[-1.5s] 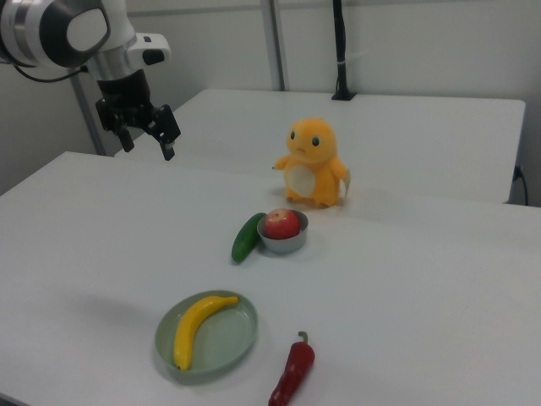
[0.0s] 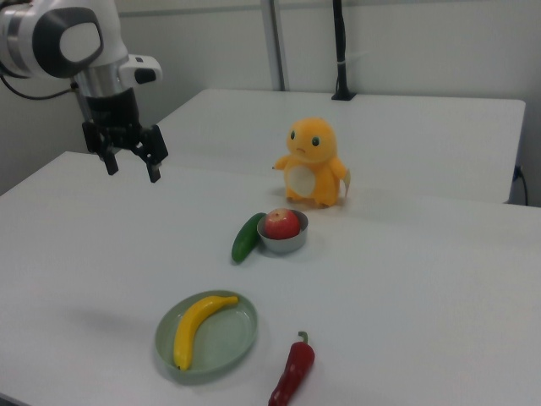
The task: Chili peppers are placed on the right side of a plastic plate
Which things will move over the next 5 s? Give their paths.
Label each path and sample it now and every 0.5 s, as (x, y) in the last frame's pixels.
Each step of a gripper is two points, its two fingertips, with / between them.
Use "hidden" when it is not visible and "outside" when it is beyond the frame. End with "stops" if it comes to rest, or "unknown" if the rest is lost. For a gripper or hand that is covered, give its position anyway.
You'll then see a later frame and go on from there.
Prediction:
red chili pepper: (293, 372) (293, 372) (293, 372) (293, 372) (293, 372) (294, 373) (294, 374) (295, 375) (292, 371) (284, 366) (274, 359)
gripper: (156, 182)/(118, 176) (171, 235)/(130, 228) (207, 279)/(164, 270) (267, 311)/(222, 300) (308, 333)/(263, 321) (316, 355)/(271, 341) (324, 365)/(280, 354) (315, 374)/(289, 368) (310, 372)/(291, 368) (286, 349)/(268, 345) (284, 343)/(258, 337)

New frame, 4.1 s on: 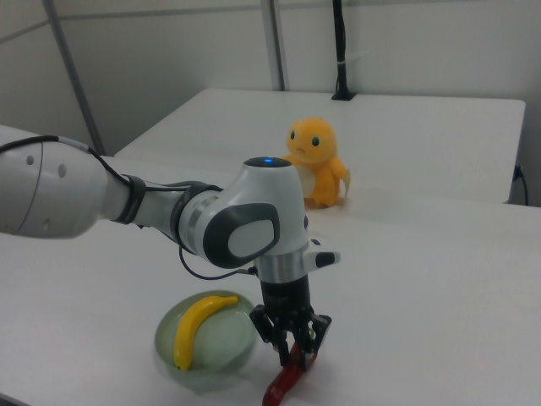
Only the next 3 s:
red chili pepper: (291, 370) (282, 364) (272, 358) (267, 354) stops
gripper: (307, 369)/(289, 365) (282, 346)/(265, 342) (287, 341)/(254, 334) (293, 327)/(248, 318) (257, 244)/(216, 233) (191, 158)/(154, 149) (156, 145)/(119, 138)

